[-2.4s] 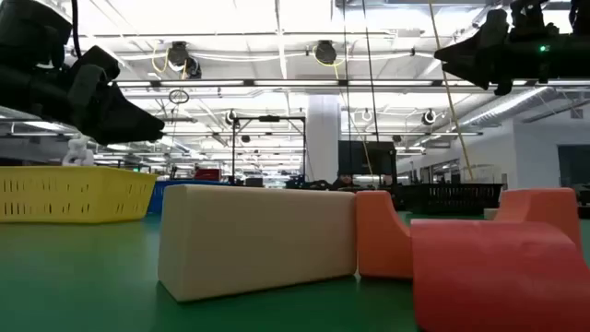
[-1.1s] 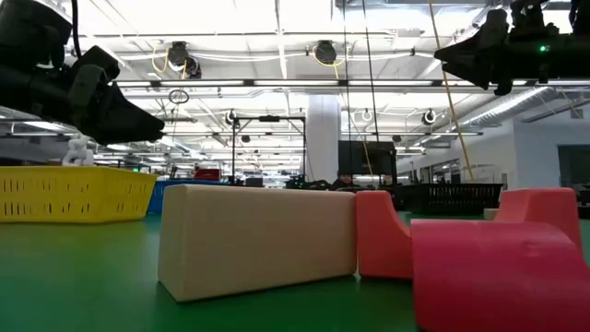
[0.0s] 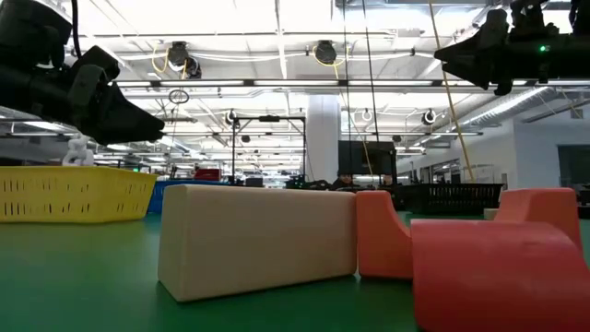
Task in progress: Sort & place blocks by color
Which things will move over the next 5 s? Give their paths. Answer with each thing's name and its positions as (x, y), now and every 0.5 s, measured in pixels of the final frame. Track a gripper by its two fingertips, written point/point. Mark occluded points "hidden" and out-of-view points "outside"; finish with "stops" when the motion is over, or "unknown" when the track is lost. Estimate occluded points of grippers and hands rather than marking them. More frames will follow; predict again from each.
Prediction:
robot's right gripper: (432, 75)/(439, 83) (432, 75)/(439, 83) (432, 74)/(439, 82) (439, 52)/(445, 67) (437, 7)/(438, 28) (403, 56)/(414, 64) (433, 122)/(446, 133) (505, 171)/(520, 178) (533, 208)/(543, 210) (534, 231)/(537, 228) (544, 239)/(546, 238)

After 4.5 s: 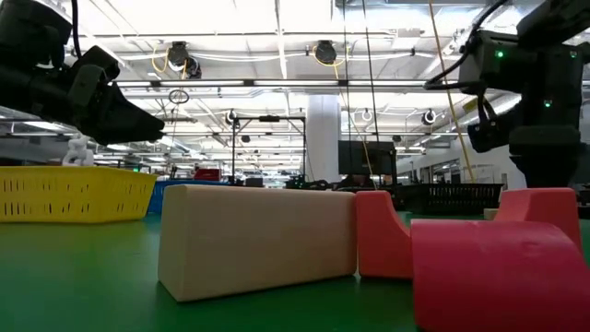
small blue block: hidden hidden (462, 162) (450, 153) (455, 161) hidden hidden hidden hidden hidden hidden
robot's left gripper: (163, 136)/(164, 128) (163, 136)/(164, 128) (163, 136)/(164, 128) (163, 136)/(164, 128) (165, 132)/(165, 124) (170, 108)/(172, 93) (173, 72)/(173, 51) (212, 83)/(215, 69) (253, 97)/(244, 91) (279, 157)/(267, 157) (298, 194)/(283, 199)
robot's right gripper: (534, 231)/(537, 228) (544, 239)/(546, 238) (452, 172)/(456, 174) (442, 160)/(450, 159) (438, 160)/(456, 157) (418, 151)/(437, 153) (397, 130)/(414, 140) (377, 97)/(391, 115) (360, 109)/(373, 131) (353, 121)/(366, 143) (353, 120)/(366, 143)

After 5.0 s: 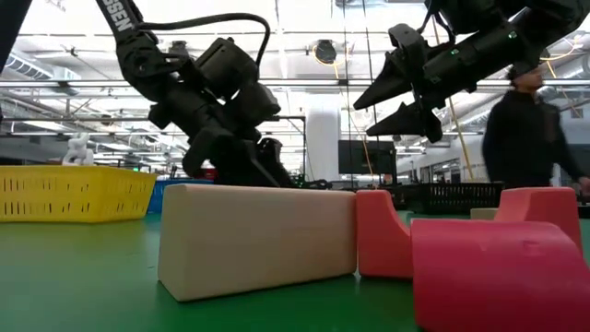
long thin wooden block: hidden hidden hidden hidden hidden (260, 122) (236, 135) (196, 157) hidden hidden hidden
robot's left gripper: (298, 194)/(283, 199) (294, 198)/(278, 202) (298, 211)/(282, 217) (306, 229)/(293, 232) (299, 226)/(297, 226) (267, 133)/(264, 128) (212, 136)/(213, 137) (178, 154)/(182, 156) (158, 176)/(167, 181) (168, 167)/(178, 170) (214, 111)/(220, 102)
robot's right gripper: (353, 120)/(366, 143) (352, 118)/(365, 141) (352, 118)/(364, 141) (353, 119)/(365, 141) (353, 119)/(364, 141) (353, 124)/(365, 144) (360, 144)/(376, 160) (379, 170)/(397, 181) (380, 170)/(397, 182) (380, 167)/(391, 179) (371, 160)/(376, 168)

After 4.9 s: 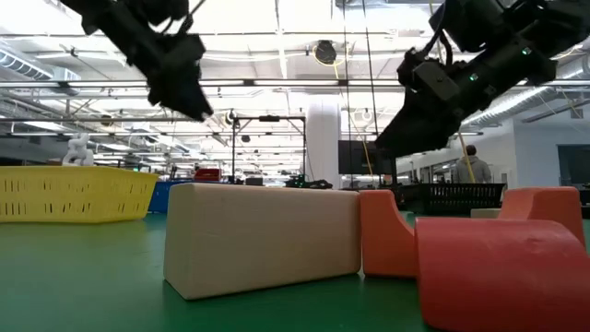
flat red block: hidden hidden hidden hidden (305, 135) (286, 101) (273, 65) (273, 58) (274, 70) (232, 113) (156, 142)
robot's left gripper: (206, 120)/(213, 114) (226, 81)/(227, 66) (223, 79)/(222, 62) (230, 108)/(230, 96) (260, 102)/(255, 94) (282, 55)/(277, 42) (278, 66)/(274, 56) (278, 66)/(276, 58) (277, 68)/(276, 64) (234, 112)/(235, 112) (122, 148)/(125, 148)
robot's right gripper: (373, 157)/(379, 166) (375, 211)/(373, 206) (370, 230)/(374, 224) (368, 233)/(371, 233) (331, 172)/(332, 178) (297, 116)/(297, 120) (286, 91)/(286, 95) (286, 84)/(286, 87) (287, 93)/(291, 102) (365, 121)/(371, 136) (444, 174)/(461, 180)

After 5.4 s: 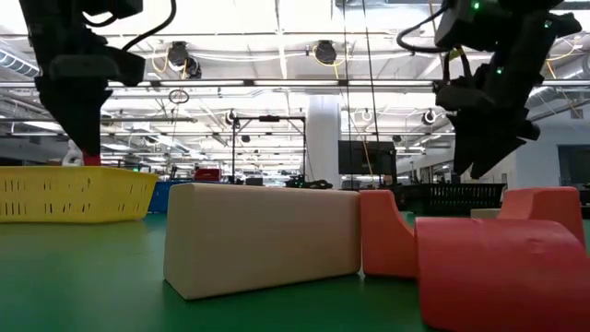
short wooden block: (491, 219) (491, 219) (491, 219) (491, 219) (476, 218) (457, 218) (457, 218) (445, 206) (387, 150) (329, 93) (297, 94)
robot's left gripper: (90, 155)/(95, 155) (84, 156)/(97, 155) (91, 155)/(99, 155) (95, 154)/(104, 154) (98, 153)/(108, 153) (98, 153)/(108, 153) (107, 151)/(117, 151) (117, 150)/(128, 147) (203, 102)/(210, 84) (231, 74)/(241, 51) (254, 79)/(266, 56)
robot's right gripper: (456, 184)/(471, 187) (465, 196)/(486, 199) (477, 199)/(470, 197) (487, 219)/(468, 212) (465, 219)/(449, 212) (459, 207)/(442, 200) (460, 223)/(440, 215) (462, 233)/(448, 227) (426, 223)/(424, 220) (320, 97)/(321, 94) (293, 92)/(297, 85)

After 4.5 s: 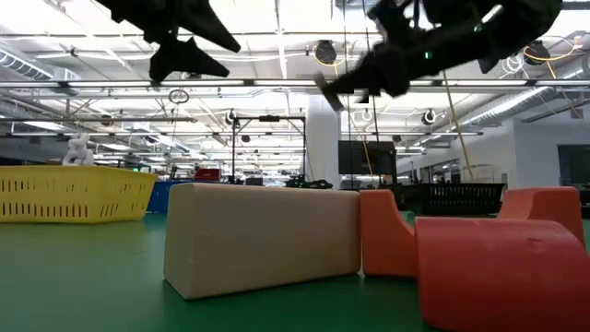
short wooden block: (329, 93) (297, 94) (270, 93) (265, 84) (263, 87) (260, 92) (233, 123) (206, 146) hidden hidden hidden
robot's left gripper: (231, 74)/(241, 51) (254, 79)/(266, 56) (254, 83)/(268, 64) (251, 88)/(266, 70) (259, 80)/(263, 76) (257, 85)/(260, 82) (229, 118)/(233, 117) (201, 144)/(205, 144) (195, 148)/(203, 148) (218, 137)/(225, 133) (229, 126)/(235, 121)
robot's right gripper: (320, 97)/(321, 94) (293, 92)/(297, 85) (266, 104)/(271, 94) (259, 93)/(264, 83) (259, 92)/(264, 82) (267, 112)/(277, 98) (325, 132)/(336, 122) (389, 166)/(406, 165) (379, 145)/(395, 152) (335, 134)/(351, 143) (304, 172)/(323, 180)

